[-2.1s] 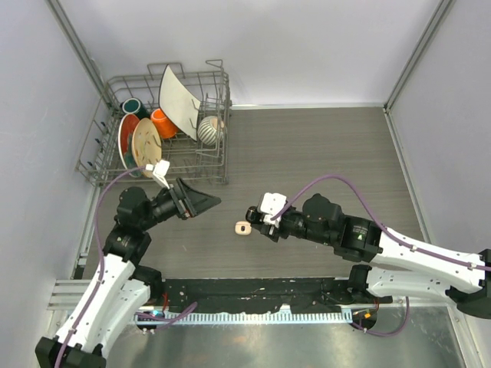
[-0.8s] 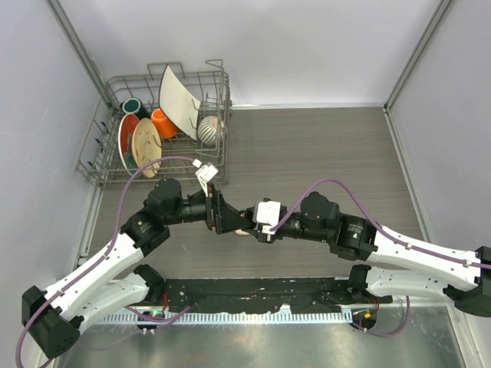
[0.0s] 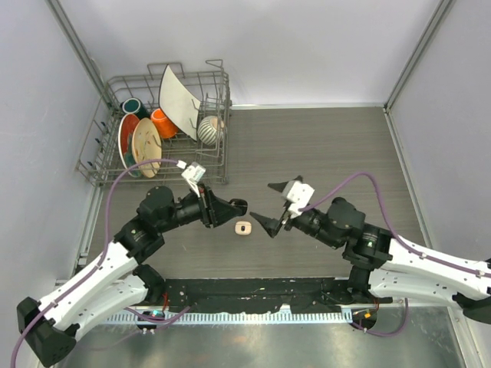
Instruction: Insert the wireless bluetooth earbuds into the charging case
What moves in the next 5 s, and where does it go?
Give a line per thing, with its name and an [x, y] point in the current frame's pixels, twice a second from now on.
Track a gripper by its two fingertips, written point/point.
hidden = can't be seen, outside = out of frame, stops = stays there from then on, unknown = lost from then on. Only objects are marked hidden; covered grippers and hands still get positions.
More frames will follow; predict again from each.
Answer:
black charging case: [237, 206] [227, 199] [218, 195] [220, 198] [219, 199] [221, 199] [222, 197] [221, 197] [217, 202] [212, 212] [214, 212]
robot's left gripper: [236, 207]/[240, 209] [217, 198]/[222, 203] [219, 194]/[223, 200] [222, 194]/[226, 200] [221, 196]/[225, 202] [222, 195]/[226, 202] [224, 193]/[228, 200] [224, 191]/[228, 197] [220, 200]/[223, 207] [212, 209]/[215, 217] [215, 209]/[219, 217]
robot's right gripper: [251, 211]/[268, 184] [250, 177]/[270, 174] [225, 191]/[234, 200] [218, 193]/[223, 206] [219, 193]/[221, 202] [221, 194]/[222, 203] [223, 191]/[223, 201] [223, 188]/[222, 198] [225, 191]/[229, 199] [239, 197]/[250, 186] [227, 222]/[237, 205]

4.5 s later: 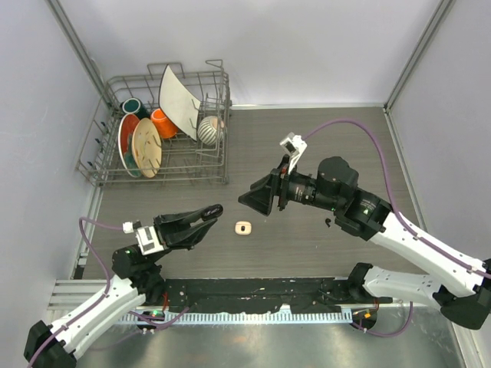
black charging case: [212, 212] [214, 212] [216, 213] [218, 214] [220, 216] [224, 220] [219, 222] [213, 222] stops
robot's left gripper: [212, 209]/[215, 217] [216, 209]/[219, 218] [218, 212]/[221, 221] [219, 212]/[222, 221] [221, 212]/[224, 220] [225, 221]/[227, 230] [219, 220]/[221, 229] [213, 221]/[216, 230] stops
robot's right gripper: [239, 199]/[250, 187] [227, 222]/[237, 205] [225, 216]/[238, 201] [225, 216]/[238, 201] [226, 214]/[240, 201] [225, 197]/[240, 186] [289, 159]/[311, 160] [330, 205]/[347, 211] [322, 215]/[336, 222] [319, 218]/[333, 224] [313, 214]/[326, 221]

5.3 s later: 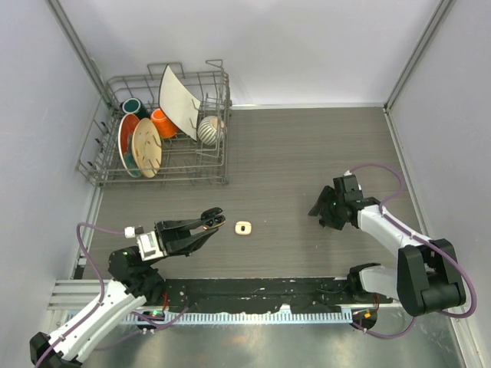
black earbud: [322, 223] [314, 224] [313, 224] [313, 224] stops
robot's right gripper: [310, 214]/[324, 223] [303, 217]/[318, 226] [309, 217]/[321, 224] [312, 219]/[319, 223] [312, 219]/[318, 222] [310, 218]/[317, 221] [309, 218]/[317, 220] [311, 218]/[316, 220] [308, 218]/[318, 220] [307, 218]/[318, 221] [301, 220]/[312, 223]

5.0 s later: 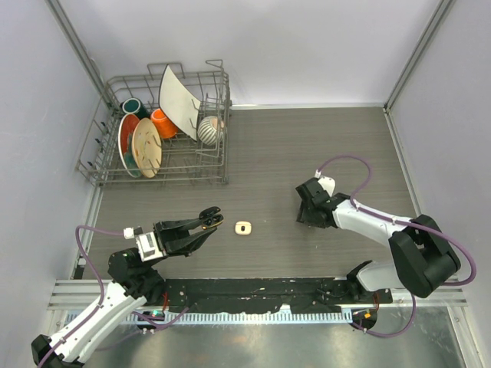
black charging case: [211, 218] [211, 218] [210, 219] [210, 219] [210, 218] [211, 218] [211, 218] [212, 218] [212, 218] [212, 215] [211, 208]
black earbud: [309, 223] [307, 223] [307, 223] [307, 223] [307, 223] [307, 223] [307, 223] [307, 223] [307, 224] [303, 218] [291, 197]
robot's left gripper: [212, 217]/[215, 226] [212, 217]/[215, 226] [211, 218]/[214, 226] [211, 218]/[214, 226] [211, 218]/[215, 226] [212, 217]/[215, 226] [212, 217]/[215, 226] [212, 217]/[215, 226] [213, 217]/[216, 226] [212, 215]/[216, 223] [208, 208]/[212, 215]
robot's right gripper: [302, 220]/[313, 223] [302, 220]/[313, 223] [305, 219]/[314, 222] [306, 218]/[313, 221] [305, 218]/[314, 219] [305, 218]/[313, 219] [305, 218]/[314, 220] [305, 218]/[312, 219] [306, 218]/[311, 219] [306, 222]/[311, 223] [299, 196]/[303, 197]

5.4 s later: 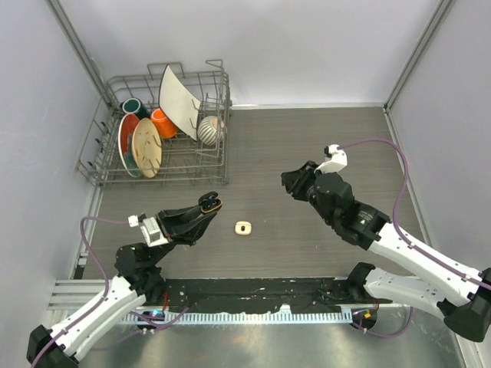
black earbud: [283, 182] [252, 179] [226, 185] hidden hidden hidden hidden hidden hidden [203, 202] [201, 204]
robot's right gripper: [284, 175]/[288, 176] [253, 171]/[257, 170] [222, 179]/[227, 178] [211, 186]/[215, 185] [206, 190]/[210, 188] [204, 191]/[209, 189] [204, 192]/[209, 190] [206, 195]/[211, 193] [203, 196]/[219, 189] [247, 173]/[271, 168] [305, 155]/[333, 158]

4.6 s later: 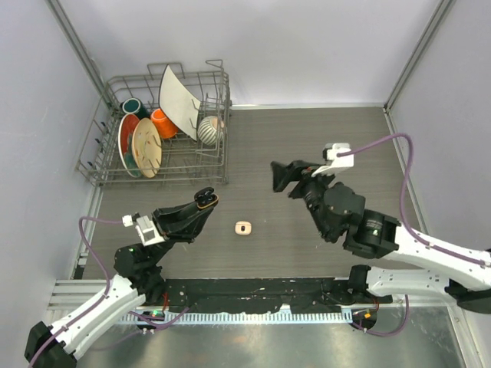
robot's right gripper: [275, 161]/[301, 160] [305, 165]/[334, 167] [321, 185]/[348, 190] [328, 200]/[353, 208] [322, 206]/[343, 214] [320, 207]/[340, 216] [317, 205]/[333, 213] [322, 210]/[339, 216] [325, 207]/[335, 211] stops

